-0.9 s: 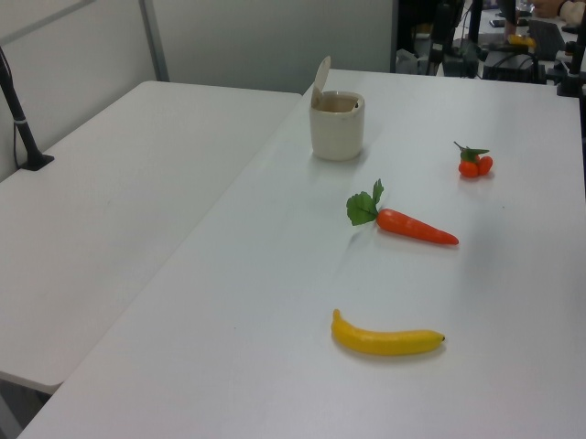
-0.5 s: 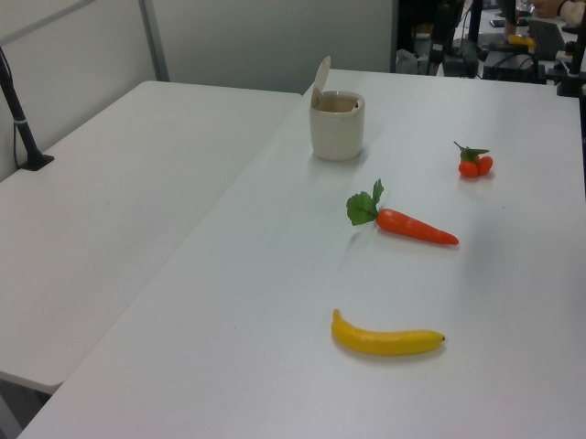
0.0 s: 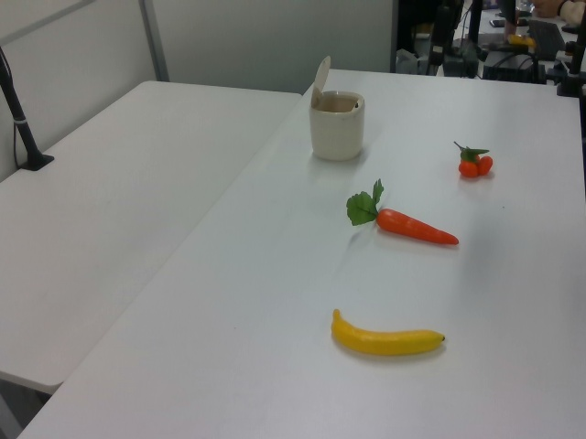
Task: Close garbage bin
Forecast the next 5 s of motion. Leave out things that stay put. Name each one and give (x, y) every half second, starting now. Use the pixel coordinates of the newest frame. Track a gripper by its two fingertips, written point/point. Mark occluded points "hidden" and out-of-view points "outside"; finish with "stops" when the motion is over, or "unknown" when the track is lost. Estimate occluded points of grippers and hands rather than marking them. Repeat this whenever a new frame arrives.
gripper: (444, 49)/(435, 64) (440, 57)/(436, 67) (437, 65)/(437, 66) (427, 62)/(427, 63) (395, 55)/(395, 55) (373, 46)/(373, 46) (337, 35)/(337, 35) (317, 38)/(317, 38) (316, 48)/(316, 48) (316, 52)/(316, 53) (316, 58)/(316, 58)

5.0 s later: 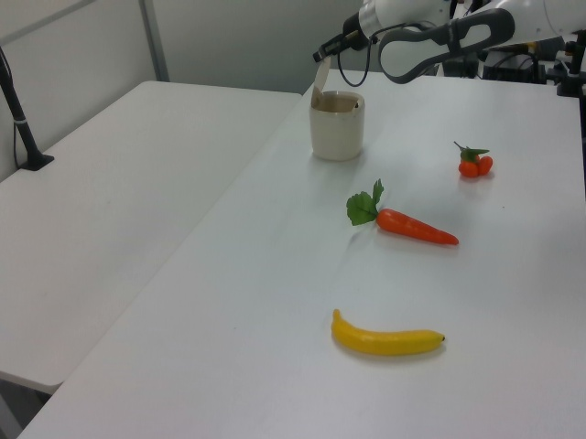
cream garbage bin lid: (320, 81) (321, 81) (327, 83) (332, 92) (334, 98) stops
gripper: (316, 58)/(316, 58) (322, 54)/(322, 54) (331, 61)/(330, 61) (348, 77)/(348, 77) (345, 90)/(345, 90) (346, 98)/(346, 98) (347, 102)/(347, 102) (348, 99)/(348, 99) (367, 77)/(367, 78) (404, 59)/(396, 63) (448, 39)/(432, 44)

